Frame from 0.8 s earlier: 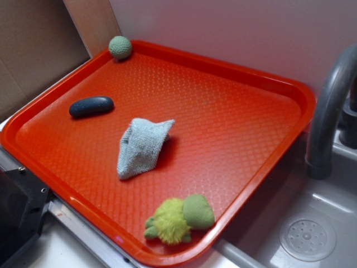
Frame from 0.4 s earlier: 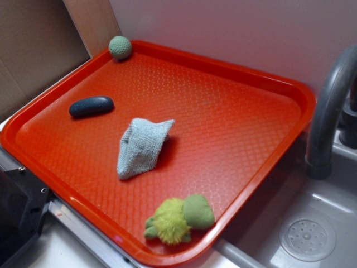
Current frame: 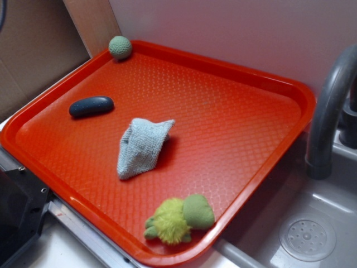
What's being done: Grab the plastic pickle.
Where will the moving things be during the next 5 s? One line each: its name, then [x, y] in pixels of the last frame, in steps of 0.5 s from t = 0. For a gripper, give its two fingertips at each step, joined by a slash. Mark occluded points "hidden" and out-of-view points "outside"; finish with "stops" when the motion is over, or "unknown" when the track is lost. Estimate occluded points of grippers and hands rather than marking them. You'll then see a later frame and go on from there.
robot's right gripper: outside [19, 56]/[20, 83] [52, 95]/[53, 118] [32, 100]/[33, 126] [31, 100]/[32, 126] [34, 94]/[36, 120] [89, 68]/[95, 95] [89, 68]/[95, 95] [89, 65]/[95, 93] [91, 82]/[94, 107] [104, 95]/[106, 115]

